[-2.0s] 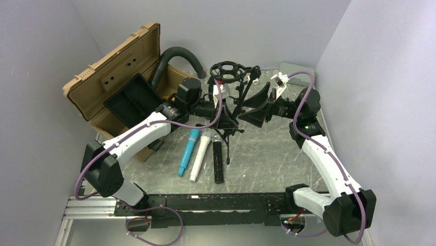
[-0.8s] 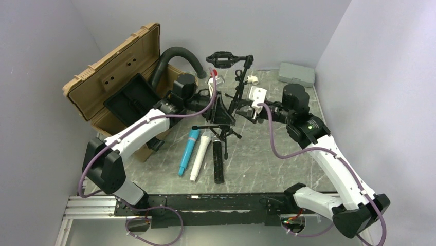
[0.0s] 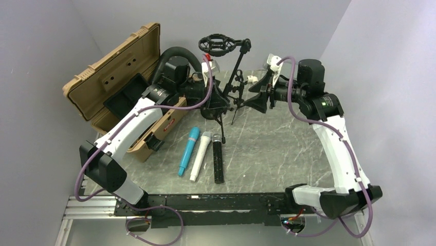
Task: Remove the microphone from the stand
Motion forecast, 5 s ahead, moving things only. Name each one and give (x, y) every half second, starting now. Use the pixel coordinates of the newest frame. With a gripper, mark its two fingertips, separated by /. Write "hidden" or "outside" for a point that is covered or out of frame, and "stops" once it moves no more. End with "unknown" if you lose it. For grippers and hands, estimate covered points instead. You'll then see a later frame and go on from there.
black tripod stand with shock mount: (226, 80) (226, 84) (228, 84) (227, 84) (226, 85) (229, 87) (230, 87) (230, 89) (230, 96) (229, 102) (228, 106)
robot's left gripper: (230, 103)/(230, 105) (227, 107)/(228, 109) (231, 108)/(231, 110) (231, 108)/(232, 110) (231, 110)/(232, 111) (236, 109)/(236, 111) (233, 108)/(234, 110) (230, 109)/(230, 111) (228, 119)/(228, 121) (227, 122)/(226, 124) (230, 118)/(230, 120)
robot's right gripper: (243, 103)/(248, 90) (238, 100)/(240, 89) (235, 98)/(235, 90) (233, 97)/(233, 94) (231, 97)/(232, 92) (234, 104)/(239, 91) (241, 104)/(246, 89) (251, 84)/(260, 64) (253, 76)/(263, 56) (247, 80)/(253, 62) (243, 89)/(245, 80)

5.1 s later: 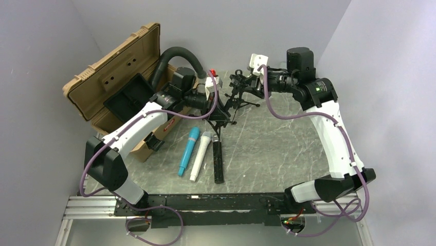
black tripod stand with shock mount: (228, 107) (228, 103) (229, 100) (228, 100) (229, 104) (230, 106) (230, 106) (233, 104) (257, 101) (283, 98) (287, 98)
robot's left gripper: (230, 117)/(230, 119) (231, 108)/(231, 110) (230, 105)/(231, 107) (232, 105)/(232, 107) (234, 111)/(234, 113) (235, 114)/(235, 116) (235, 115)/(235, 117) (237, 108)/(238, 116) (234, 104)/(236, 121) (230, 105)/(233, 123) (229, 107)/(232, 124)
robot's right gripper: (243, 90)/(245, 82) (242, 98)/(248, 79) (237, 112)/(239, 98) (236, 112)/(238, 100) (231, 106)/(233, 94) (230, 103)/(231, 96) (229, 104)/(230, 100) (234, 103)/(235, 99) (253, 95)/(256, 92) (286, 91)/(290, 90) (287, 88)/(291, 87)

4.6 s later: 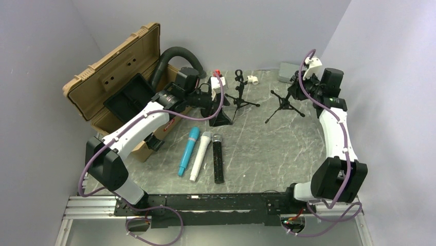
black tripod stand with shock mount: (290, 98) (286, 98) (278, 95) stops
robot's left gripper: (230, 105)/(233, 123) (229, 107)/(232, 124) (229, 106)/(232, 124) (227, 107)/(230, 125) (226, 108)/(229, 126) (222, 105)/(226, 124) (215, 100)/(222, 117) (195, 87)/(209, 101) (159, 78)/(179, 84) (145, 83)/(167, 90) (141, 105)/(163, 113)
robot's right gripper: (288, 89)/(293, 88) (285, 89)/(290, 88) (271, 92)/(275, 91) (269, 91)/(273, 89) (269, 93)/(275, 90) (266, 98)/(278, 93) (265, 99)/(279, 94) (266, 98)/(283, 92) (270, 97)/(288, 93) (278, 93)/(299, 89) (278, 110)/(299, 106)

